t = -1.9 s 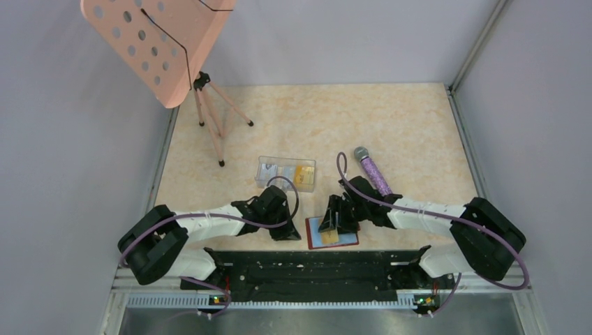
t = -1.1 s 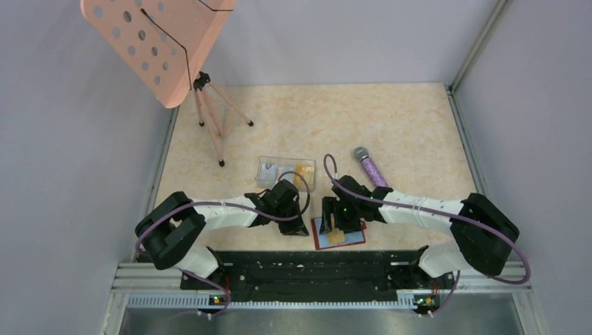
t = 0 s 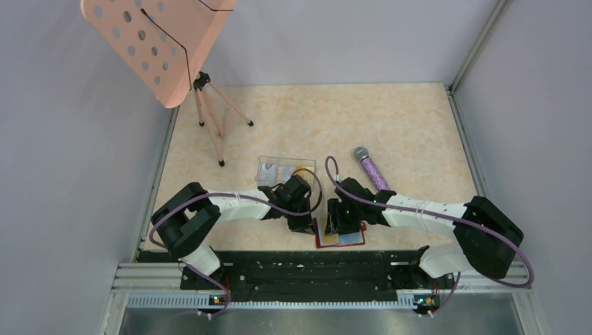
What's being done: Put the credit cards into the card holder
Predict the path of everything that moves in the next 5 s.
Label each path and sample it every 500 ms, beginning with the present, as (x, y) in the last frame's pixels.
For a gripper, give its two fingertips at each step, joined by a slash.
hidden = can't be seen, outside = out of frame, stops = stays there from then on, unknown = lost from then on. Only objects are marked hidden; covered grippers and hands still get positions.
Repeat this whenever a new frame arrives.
clear plastic card box: (286, 174) (286, 174) (286, 174) (291, 176) (303, 182) (315, 192) stops
silver credit card: (268, 173) (268, 173) (268, 173) (273, 176) (285, 184) (296, 194) stops
robot's left gripper: (316, 232)/(316, 232) (308, 229)/(313, 229) (295, 216)/(303, 216) (282, 224)/(290, 224) (281, 225)/(289, 224) (282, 223)/(290, 222) (278, 218)/(286, 216) (277, 221)/(285, 219) (277, 221)/(284, 218) (274, 209)/(282, 205) (281, 202)/(288, 199)
robot's right gripper: (326, 233)/(336, 233) (323, 231)/(336, 231) (310, 187)/(324, 189) (314, 179)/(316, 179) (334, 183)/(334, 183) (342, 187)/(353, 186) (322, 186)/(322, 186) (319, 196)/(319, 196) (329, 195)/(329, 195) (314, 195)/(319, 194) (304, 200)/(311, 199)

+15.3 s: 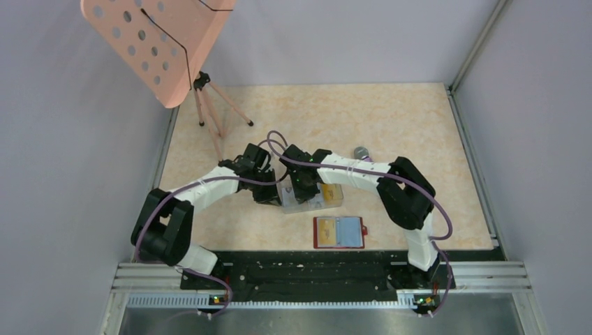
silver credit card: (290, 195) (290, 196) (290, 196) (290, 196) (290, 196) (290, 194) (289, 194) (289, 192) (288, 190) (288, 183) (294, 189)
robot's left gripper: (280, 204)/(281, 204) (281, 196)/(284, 196) (280, 200)/(281, 200) (280, 201)/(280, 201) (280, 201)/(280, 201) (280, 201)/(280, 201) (280, 201)/(280, 201) (280, 201)/(280, 201) (279, 201)/(279, 201) (270, 181)/(281, 180) (285, 194)/(294, 192)
robot's right gripper: (301, 202)/(301, 202) (299, 203)/(304, 202) (298, 203)/(298, 203) (296, 203)/(296, 203) (296, 204)/(301, 204) (298, 204)/(298, 204) (298, 201)/(298, 201) (286, 199)/(287, 199) (287, 202)/(287, 202) (288, 192)/(288, 192) (303, 202)/(303, 202)

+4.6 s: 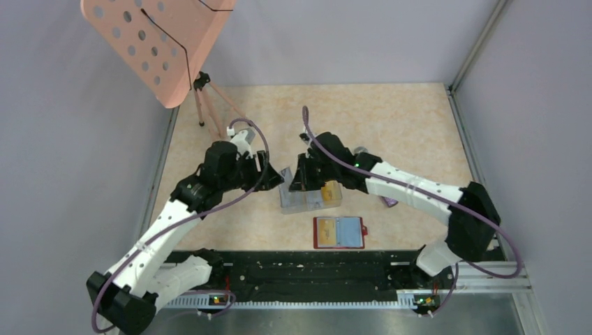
silver credit card: (288, 181) (296, 191) (300, 194) (303, 195) (298, 204) (294, 214) (304, 218) (313, 223) (323, 228) (328, 227) (332, 226)
robot's left gripper: (269, 180)/(283, 179) (289, 194)/(295, 193) (297, 191)/(297, 191) (302, 185)/(302, 185) (290, 204)/(290, 204) (286, 210)/(286, 210) (308, 197)/(308, 197) (312, 214)/(312, 214) (322, 226)/(322, 226) (328, 225)/(328, 225) (332, 223)/(332, 223)
robot's right gripper: (290, 189)/(290, 189) (304, 203)/(304, 203) (301, 199)/(305, 200) (328, 183)/(340, 187) (326, 190)/(340, 193) (322, 195)/(335, 196) (326, 200)/(340, 201) (344, 221)/(360, 223) (359, 227)/(372, 230) (365, 232)/(367, 232) (364, 232)/(365, 232)

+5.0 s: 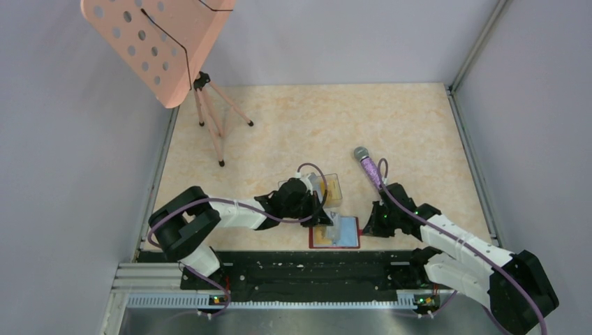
robot's left gripper: (332, 223)/(332, 223) (328, 223)/(328, 223) (326, 226)/(326, 226) (328, 227)/(328, 227) (329, 227)/(329, 227) (330, 226)/(330, 226) (330, 226)/(330, 226) (326, 228)/(326, 228) (327, 229)/(327, 229) (330, 227)/(330, 227) (322, 236)/(322, 236)

